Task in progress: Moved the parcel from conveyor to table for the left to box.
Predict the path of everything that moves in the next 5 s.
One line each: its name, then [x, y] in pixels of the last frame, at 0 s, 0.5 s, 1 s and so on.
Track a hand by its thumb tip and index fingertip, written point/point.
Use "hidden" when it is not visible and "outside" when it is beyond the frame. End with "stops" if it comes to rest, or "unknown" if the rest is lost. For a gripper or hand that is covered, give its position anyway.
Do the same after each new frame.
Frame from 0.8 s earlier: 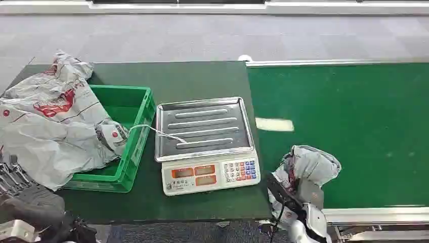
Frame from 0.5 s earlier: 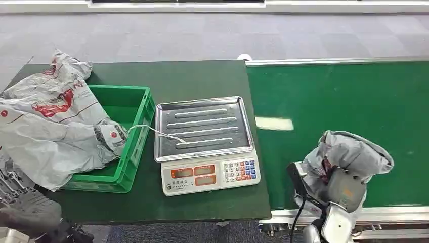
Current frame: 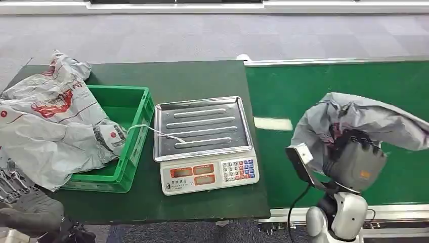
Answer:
grey plastic parcel with red print: [351, 132] [299, 123] [246, 114] [204, 109] [204, 115] [204, 121] [205, 125] [210, 128] stops
left robot hand: [1, 216]/[10, 160] [11, 206]/[18, 153] [21, 196]/[27, 145] [29, 186]/[34, 139] [29, 183]/[36, 139] [28, 179]/[37, 138] [39, 181]/[38, 135] [27, 183]/[31, 138] [18, 176]/[18, 134] [81, 145]/[92, 100] [145, 117]/[164, 72]
right robot hand: [329, 146]/[340, 132] [286, 136]/[294, 121] [242, 126]/[249, 110] [207, 119]/[212, 103] [204, 123]/[210, 109] [202, 127]/[208, 115] [204, 127]/[214, 105] [214, 113]/[240, 77] [281, 117]/[372, 109] [341, 132]/[419, 147] [352, 138]/[420, 154]

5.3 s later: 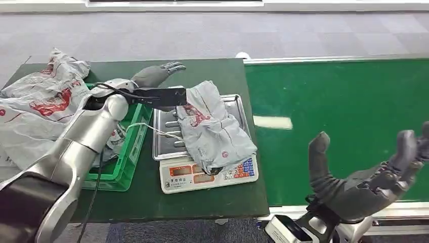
grey plastic parcel with red print: [212, 128] [212, 128] [212, 128] [213, 129] [219, 130] [216, 131] [200, 128] [187, 103] [156, 39] [115, 28] [80, 95]
left robot hand: [168, 108]/[185, 68] [188, 125]/[211, 91] [196, 133]/[223, 100] [217, 162]/[243, 127] [228, 182]/[254, 148] [223, 175]/[247, 149] [215, 157]/[231, 140] [203, 119]/[221, 103] [169, 47]/[185, 32] [131, 38]/[148, 22] [105, 117]/[120, 101]
right robot hand: [323, 134]/[406, 132] [317, 134]/[394, 129] [320, 133]/[400, 128] [317, 132]/[396, 126] [300, 129]/[370, 117] [294, 125]/[362, 112] [294, 125]/[362, 111] [293, 128]/[358, 113] [295, 139]/[356, 126] [305, 148]/[372, 138] [316, 155]/[388, 148]

